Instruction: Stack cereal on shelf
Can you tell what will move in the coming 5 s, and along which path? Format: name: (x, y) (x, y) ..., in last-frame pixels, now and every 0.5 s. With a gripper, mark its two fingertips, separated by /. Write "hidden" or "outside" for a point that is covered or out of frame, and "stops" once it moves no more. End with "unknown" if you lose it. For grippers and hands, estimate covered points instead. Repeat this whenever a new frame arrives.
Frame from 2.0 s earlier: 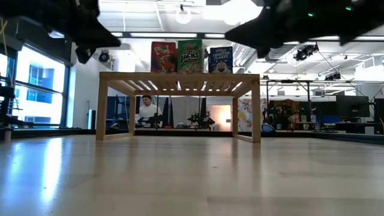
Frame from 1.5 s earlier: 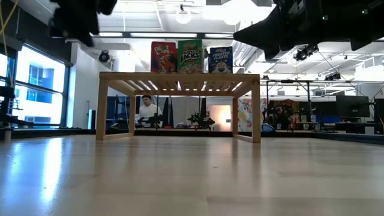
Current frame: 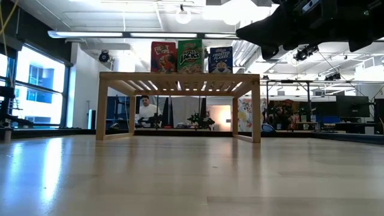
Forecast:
blue Frosted Flakes cereal box: hidden hidden (52, 77) (136, 84) (148, 98) (150, 107) stops
robot's left gripper: outside outside (78, 53)/(78, 43) (152, 61)/(154, 51) (157, 79)/(158, 72) (161, 80)/(162, 69) (163, 48)/(163, 33) (155, 41)/(154, 27) (143, 44)/(141, 33) (147, 36)/(146, 35) (137, 35)/(137, 34)

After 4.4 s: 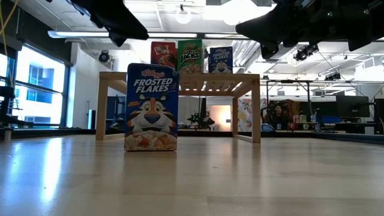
blue Frosted Flakes cereal box: (152, 107) (152, 107) (152, 107) (152, 107) (152, 107) (152, 107) (152, 107) (151, 107) (151, 107) (155, 71) (187, 33)
robot's left gripper: (147, 38)/(145, 34) (140, 32)/(140, 32) (132, 49)/(132, 49) (127, 57)/(127, 57) (123, 57)/(123, 57) (123, 60)/(123, 60) (123, 60)/(123, 60) (123, 60)/(123, 60) (123, 60)/(123, 60) (122, 62)/(122, 62) (122, 64)/(122, 64)
robot's right gripper: (235, 29)/(235, 29) (234, 31)/(234, 31) (209, 28)/(209, 40) outside/(181, 17) (157, 10)/(162, 32) (141, 57)/(149, 68) (152, 76)/(158, 86) (156, 79)/(160, 88) (156, 79)/(159, 85) (155, 41)/(156, 51) (185, 12)/(183, 20)

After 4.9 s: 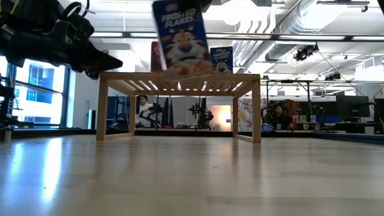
blue Frosted Flakes cereal box: (182, 40) (208, 8) (212, 26) (216, 44) (220, 58) stops
robot's left gripper: (122, 63)/(122, 63) (122, 64)/(122, 64) (122, 64)/(122, 64) (122, 63)/(122, 63) (122, 63)/(122, 63) (122, 63)/(122, 63) (122, 63)/(122, 63) (123, 60)/(123, 60) (123, 60)/(123, 60) (123, 59)/(122, 59) (121, 52)/(121, 52)
robot's right gripper: (179, 15)/(177, 24) outside (218, 20)/(218, 24) (219, 44)/(220, 46) (222, 49)/(225, 50) (226, 34)/(229, 35) (227, 39)/(228, 39) (223, 59)/(223, 59) (224, 59)/(224, 59) (219, 37)/(219, 37) (252, 22)/(252, 22)

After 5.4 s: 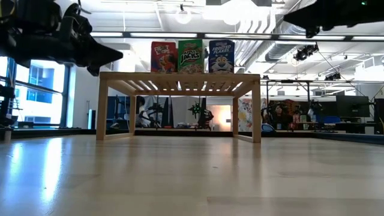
robot's left gripper: (122, 55)/(122, 55) (120, 59)/(120, 59) (119, 62)/(119, 62) (117, 69)/(117, 69) (117, 69)/(117, 68) (116, 73)/(116, 73) (116, 72)/(116, 72) (117, 65)/(117, 65) stops
robot's right gripper: (282, 18)/(282, 18) (300, 27)/(300, 27) (294, 50)/(294, 50) (291, 60)/(291, 60) (291, 61)/(291, 61) (290, 68)/(290, 68) (288, 76)/(288, 76) stops

